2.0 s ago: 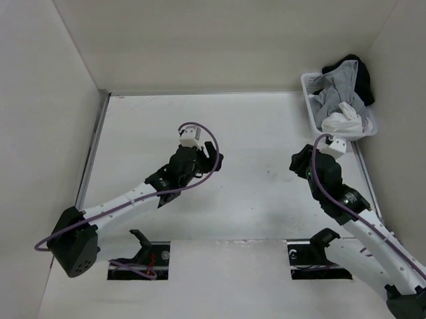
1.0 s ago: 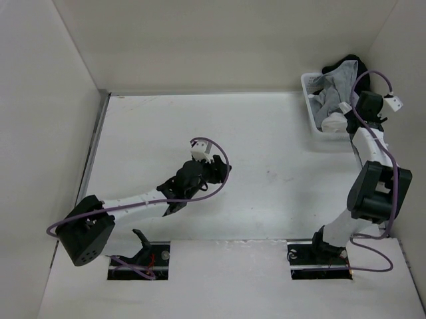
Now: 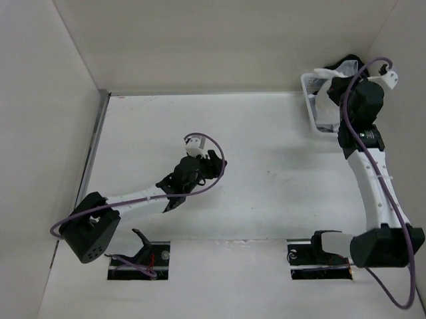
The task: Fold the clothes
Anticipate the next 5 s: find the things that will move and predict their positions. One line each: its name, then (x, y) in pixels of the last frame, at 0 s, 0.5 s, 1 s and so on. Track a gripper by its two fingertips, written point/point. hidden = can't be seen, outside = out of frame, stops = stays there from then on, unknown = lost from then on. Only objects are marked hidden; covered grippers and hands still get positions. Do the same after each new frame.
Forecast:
white tank top: (329, 98) (295, 123) (262, 148) (234, 167) (233, 167) (233, 167) (223, 172) (213, 177) (210, 164) (210, 98) (236, 133)
robot's left gripper: (214, 160)/(226, 161) (170, 148)/(181, 143) (213, 154)/(224, 153) (234, 147)/(244, 146) (236, 146)/(245, 146) (237, 150)/(240, 150) (209, 157)/(211, 157) (191, 173)/(192, 172) (191, 164)/(193, 164) (167, 69)/(168, 68) (164, 180)/(174, 177)
robot's right gripper: (336, 78)/(336, 78) (264, 135)/(270, 138) (270, 169)/(270, 169) (271, 157)/(280, 163) (272, 142)/(278, 147) (270, 147)/(276, 152) (263, 135)/(270, 140) (244, 140)/(253, 144) (241, 145)/(241, 145) (249, 84)/(249, 84) (247, 188)/(254, 189)

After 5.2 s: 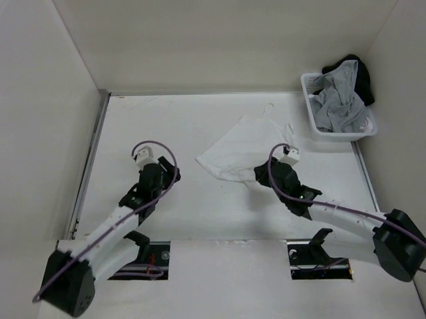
white tank top: (248, 149) (248, 149) (240, 150) (229, 153) (221, 154) (219, 157) (223, 169) (227, 170) stops
robot's left gripper: (167, 174)/(178, 169) (192, 158)/(199, 155) (199, 157)/(201, 156) (180, 167)/(181, 166) (173, 173)/(175, 172) (176, 172)/(177, 172) (169, 166)/(170, 165) (168, 166)/(169, 165) (168, 171)/(169, 170) stops
robot's right gripper: (255, 168)/(258, 169) (255, 168)/(262, 171) (255, 169)/(264, 173) (249, 159)/(252, 160) (248, 140)/(256, 144) (256, 152)/(256, 152) (259, 143)/(259, 143) (255, 140)/(256, 141) (247, 167)/(249, 167) (246, 185)/(250, 186) (247, 187)/(247, 187)

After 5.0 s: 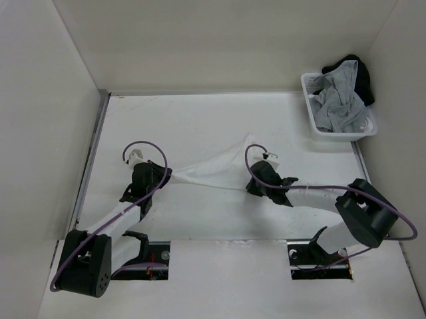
white tank top: (228, 169) (218, 164) (216, 174) (215, 143) (214, 114) (211, 171) (209, 182) (208, 171) (207, 167) stops
robot's left gripper: (169, 170)/(170, 169) (161, 137)/(162, 136) (150, 128)/(151, 127) (164, 103)/(165, 101) (164, 109)/(165, 108) (167, 185)/(168, 185) (162, 173)/(163, 171) (163, 149)/(165, 146) (156, 166)/(162, 159) (160, 199)/(166, 193) (163, 193)/(167, 189)
robot's right gripper: (247, 187)/(247, 187) (264, 156)/(264, 156) (277, 136)/(277, 136) (257, 100)/(257, 100) (263, 114)/(263, 114) (257, 205)/(257, 205) (254, 169)/(254, 169) (246, 144)/(247, 144) (251, 163)/(252, 163) (248, 186)/(255, 188) (246, 185)/(252, 187)

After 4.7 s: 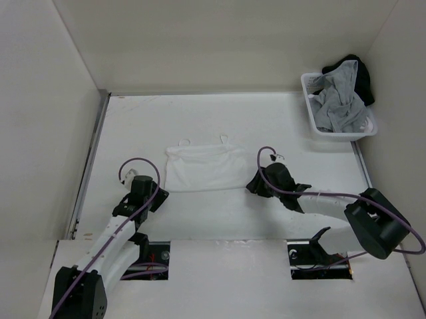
white tank top: (207, 167) (207, 167) (207, 167) (205, 186) (211, 189) (214, 171) (215, 176) (216, 180) (216, 180) (223, 179) (214, 178)
robot's left gripper: (161, 199)/(167, 193) (164, 191)/(167, 188) (163, 186)/(164, 185) (147, 159)/(148, 158) (165, 167)/(166, 166) (171, 147)/(172, 146) (169, 172)/(170, 171) (166, 192)/(170, 188) (176, 180)/(180, 176) (176, 173)/(181, 170) (174, 167)/(178, 164)
robot's right gripper: (247, 186)/(253, 188) (245, 184)/(248, 185) (247, 184)/(247, 184) (259, 182)/(259, 182) (256, 171)/(256, 171) (253, 148)/(253, 148) (256, 175)/(256, 175) (252, 183)/(261, 186) (252, 174)/(256, 176) (258, 174)/(258, 174) (226, 160)/(226, 160)

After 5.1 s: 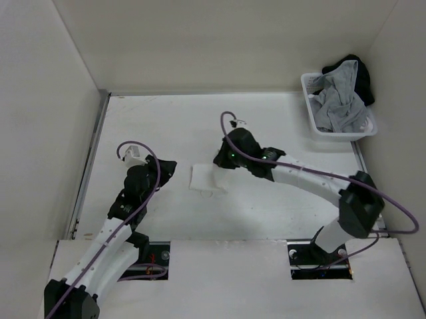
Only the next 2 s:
robot's left gripper: (170, 165)/(174, 162) (167, 165)/(171, 161) (177, 173)/(187, 168) (165, 185)/(178, 178) (160, 185)/(174, 177)
robot's right gripper: (214, 160)/(214, 160) (190, 173)/(199, 173) (228, 180)/(234, 180) (255, 175)/(269, 178) (255, 171)/(269, 173)

